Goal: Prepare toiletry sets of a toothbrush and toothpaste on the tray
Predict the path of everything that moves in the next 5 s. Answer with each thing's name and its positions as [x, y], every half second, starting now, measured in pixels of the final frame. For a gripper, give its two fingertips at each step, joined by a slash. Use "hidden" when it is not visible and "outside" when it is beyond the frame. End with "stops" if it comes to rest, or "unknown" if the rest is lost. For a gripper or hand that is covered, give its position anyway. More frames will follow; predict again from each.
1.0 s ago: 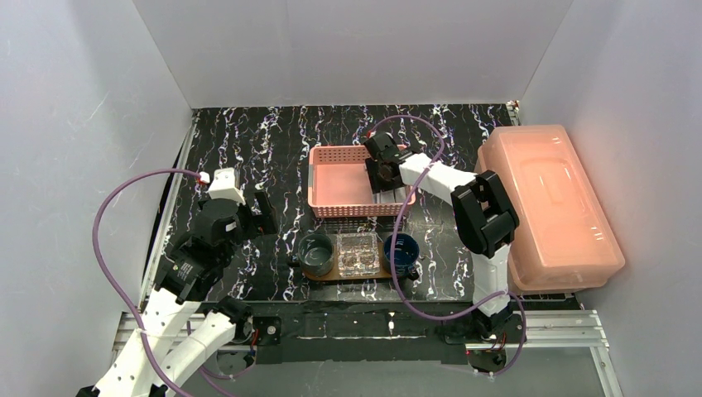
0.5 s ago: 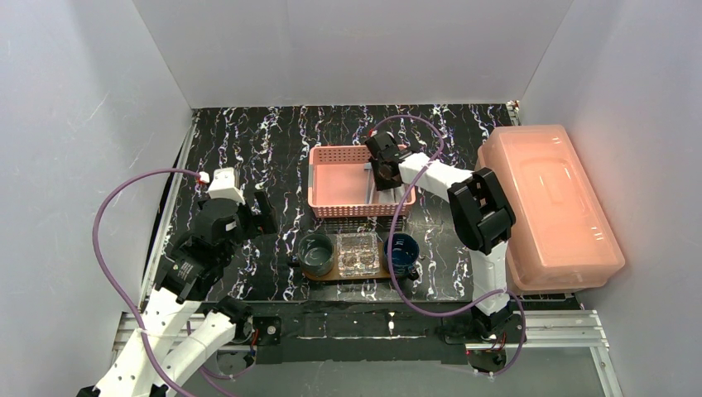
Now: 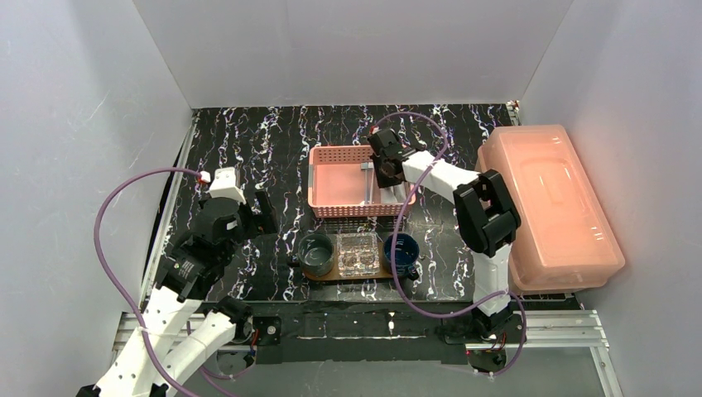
white toothpaste tube with dark cap: [388, 183] [390, 181] [387, 177] [380, 189] [366, 213] [358, 236] [355, 247] [353, 249] [353, 249] [344, 242] [337, 235]
robot's left gripper: [240, 211]/[275, 209] [246, 211]/[280, 211] [257, 213]/[290, 215] [288, 213]/[316, 219] [310, 221]/[330, 224] [320, 232]/[335, 233] [326, 241]/[334, 241] [329, 243]/[332, 243] [327, 243]/[330, 243] [317, 237]/[320, 237] [308, 232]/[311, 233]
robot's right gripper: [383, 183]/[388, 182] [384, 171]/[388, 171] [384, 168]/[388, 167] [378, 188]/[381, 186] [362, 216]/[364, 213] [354, 238]/[356, 235] [353, 247]/[354, 243] [353, 249]/[354, 246] [355, 250]/[359, 238] [357, 239]/[366, 222] [360, 227]/[373, 210]

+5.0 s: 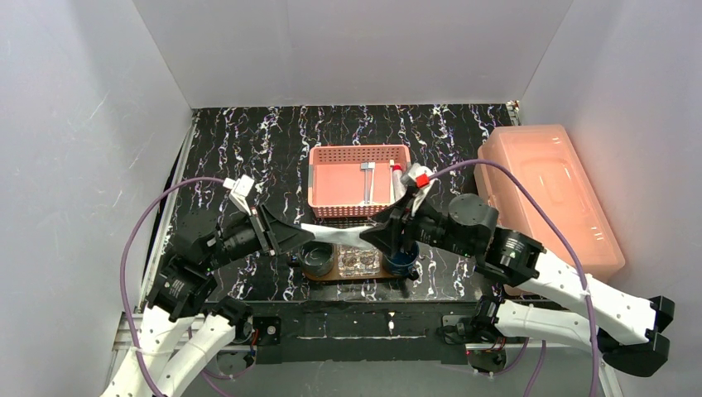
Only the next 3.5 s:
white toothpaste tube with dark cap: [337, 235] [336, 231] [336, 229] [335, 230] [334, 233] [338, 227] [343, 221] [349, 216]
robot's left gripper: [309, 234]/[312, 235] [307, 230]/[308, 231] [308, 229]/[308, 230] [306, 229]/[306, 232] [306, 229]/[305, 232] [306, 230]/[312, 236] [286, 226]/[306, 234] [274, 227]/[301, 234]
robot's right gripper: [359, 234]/[372, 216] [361, 228]/[374, 212] [359, 235]/[364, 219] [354, 231]/[356, 225] [354, 229]/[354, 229] [355, 229]/[355, 229] [355, 212]/[355, 212] [358, 210]/[358, 210]

